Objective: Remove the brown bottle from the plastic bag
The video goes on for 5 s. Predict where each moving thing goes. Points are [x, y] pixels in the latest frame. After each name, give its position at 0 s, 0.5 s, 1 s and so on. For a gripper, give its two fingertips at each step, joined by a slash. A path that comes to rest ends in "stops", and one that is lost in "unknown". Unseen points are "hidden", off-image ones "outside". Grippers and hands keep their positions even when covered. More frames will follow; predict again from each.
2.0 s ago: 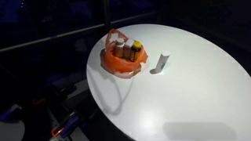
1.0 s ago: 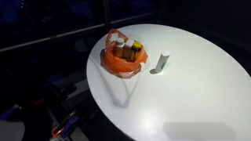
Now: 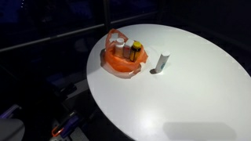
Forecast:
gripper: outside outside [125, 7]/outside [130, 13]/[120, 3] [130, 13]/[120, 4] [134, 16]/[124, 6] [141, 23]/[132, 13] [145, 35]/[137, 26] [145, 42]/[137, 33] [144, 44]/[137, 36] [145, 45]/[138, 38]

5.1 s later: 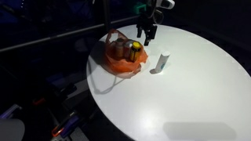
brown bottle with yellow cap: [135, 51] [135, 51] [135, 51] [135, 51] [135, 51] [135, 51] [136, 49] [140, 42] [148, 32] [157, 36] [160, 43]
gripper: [145, 46]/[139, 38] [142, 48]/[135, 41] [139, 48]/[133, 40] [138, 50]/[133, 42] [140, 50]/[135, 42] [139, 50]/[135, 45] [139, 50]/[137, 46] [143, 39]/[140, 35] [152, 28]/[149, 24] [162, 33]/[159, 29] [163, 41]/[160, 37]

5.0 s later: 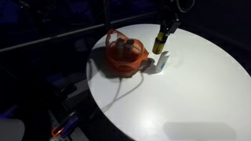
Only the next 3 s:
brown bottle with yellow cap: [160, 43] [158, 50] [156, 54] [155, 56] stops
gripper: [163, 41]/[160, 37] [161, 48]/[159, 43] [160, 52]/[157, 48] [161, 51]/[156, 45] [161, 43]/[153, 36] [156, 32]/[146, 25] [152, 20]/[140, 12]

